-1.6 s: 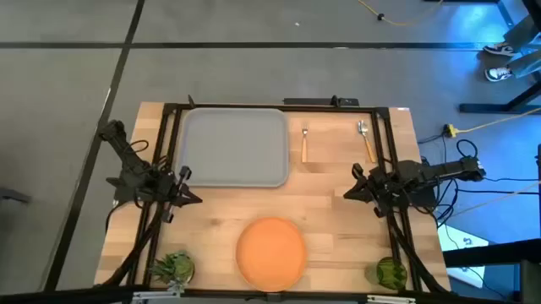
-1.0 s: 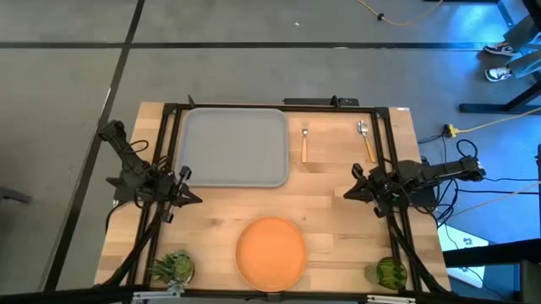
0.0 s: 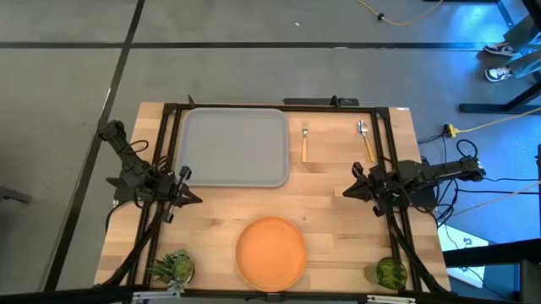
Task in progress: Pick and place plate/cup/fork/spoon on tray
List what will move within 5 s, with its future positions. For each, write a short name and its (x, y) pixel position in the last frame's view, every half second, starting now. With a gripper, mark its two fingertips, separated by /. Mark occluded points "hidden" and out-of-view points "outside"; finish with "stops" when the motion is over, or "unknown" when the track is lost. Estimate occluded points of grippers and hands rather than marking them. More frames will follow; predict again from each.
robot's left gripper: (202, 202)/(202, 202) (202, 202)/(202, 202) (202, 202)/(202, 202) (204, 193)/(204, 193) (200, 177)/(200, 177) (203, 181)/(203, 181) (205, 189)/(205, 189) stops
robot's right gripper: (343, 194)/(343, 193) (348, 180)/(348, 180) (351, 178)/(351, 178) (354, 191)/(354, 191) (342, 203)/(342, 203) (323, 201)/(323, 199) (307, 193)/(308, 189) (286, 200)/(287, 196) (282, 197)/(284, 193) (288, 160)/(291, 158) (290, 194)/(289, 190)

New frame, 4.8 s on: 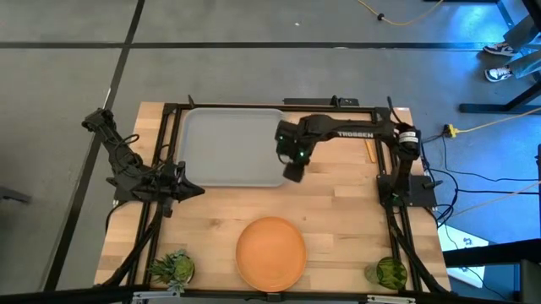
orange plate: (270, 254) (270, 254) (270, 254) (270, 254) (270, 254) (270, 254) (270, 254) (272, 255) (263, 229) (236, 174) (230, 151)
robot's left gripper: (205, 192)/(205, 192) (205, 192)/(205, 192) (205, 192)/(205, 192) (201, 199)/(201, 199) (202, 201)/(202, 201) (208, 207)/(208, 207) (208, 207)/(208, 207) (208, 207)/(208, 207) (209, 207)/(209, 207) (209, 201)/(209, 201) (210, 191)/(210, 191)
robot's right gripper: (291, 178)/(292, 174) (283, 204)/(282, 201) (281, 215)/(280, 211) (275, 219)/(275, 215) (275, 218)/(276, 214) (275, 218)/(275, 214) (276, 222)/(276, 218) (272, 221)/(272, 220) (265, 193)/(265, 193) (250, 146)/(250, 146) (250, 126)/(250, 126)

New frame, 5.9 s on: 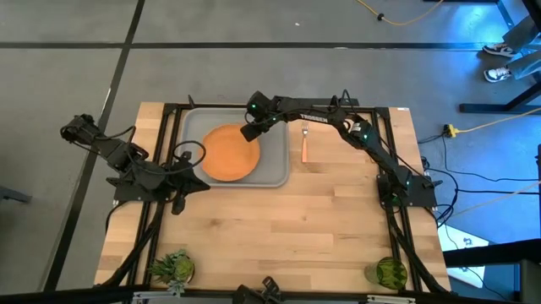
robot's left gripper: (211, 188)/(211, 188) (209, 187)/(209, 187) (198, 168)/(198, 168) (198, 167)/(198, 167) (199, 167)/(199, 167) (198, 166)/(198, 166) (198, 166)/(198, 166) (198, 166)/(198, 166) (199, 165)/(199, 165) (199, 161)/(199, 161) (198, 158)/(198, 158)
robot's right gripper: (250, 132)/(252, 131) (256, 133)/(258, 131) (266, 160)/(266, 160) (276, 171)/(276, 171) (279, 150)/(279, 150) (289, 139)/(289, 139) (298, 121)/(298, 121) (304, 119)/(305, 119) (311, 126)/(311, 126) stops

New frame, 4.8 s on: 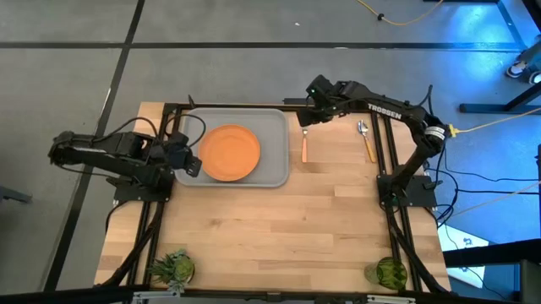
fork with orange handle: (304, 143) (304, 143) (304, 143) (304, 143) (304, 143) (305, 143) (307, 143) (306, 141) (304, 139) (302, 137) (284, 145)
robot's right gripper: (310, 121)/(313, 120) (305, 128)/(309, 127) (303, 132)/(306, 132) (303, 134)/(307, 133) (303, 133)/(307, 133) (303, 136)/(307, 135) (305, 137)/(307, 137) (305, 137)/(306, 136) (300, 134)/(301, 134) (297, 129)/(298, 129) (272, 132)/(273, 132)

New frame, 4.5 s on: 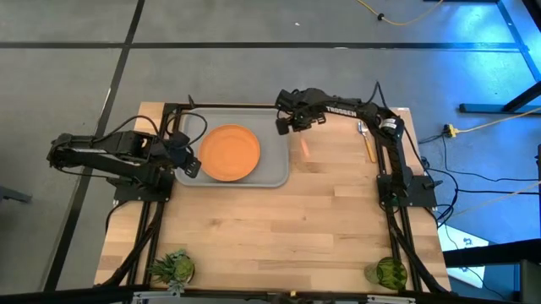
fork with orange handle: (302, 137) (284, 145) (266, 153) (267, 155) (268, 155) (267, 153) (266, 152) (265, 152) (265, 152) hidden hidden
robot's right gripper: (297, 129)/(298, 129) (272, 132)/(273, 132) (263, 142)/(264, 142) (264, 146)/(265, 146) (264, 144)/(266, 144) (263, 143)/(265, 143) (262, 142)/(266, 142) (274, 145)/(275, 144) (278, 161)/(278, 161) (274, 169)/(274, 169) (273, 169)/(273, 169)

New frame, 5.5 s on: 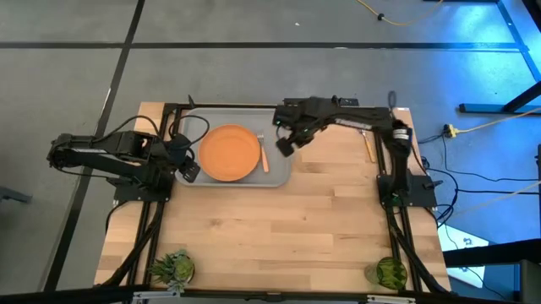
robot's left gripper: (197, 165)/(197, 165) (207, 156)/(207, 156) (211, 146)/(211, 146) (211, 145)/(211, 145) (211, 145)/(211, 145) (211, 146)/(211, 146) (212, 146)/(212, 146) (213, 154)/(213, 154) stops
robot's right gripper: (299, 143)/(299, 143) (337, 129)/(337, 129) (363, 143)/(364, 143) (355, 136)/(356, 136) (350, 143)/(351, 143) (353, 157)/(353, 157) (358, 193)/(358, 193) (376, 228)/(376, 228) (372, 225)/(372, 224) (387, 244)/(385, 240) (389, 261)/(387, 257)

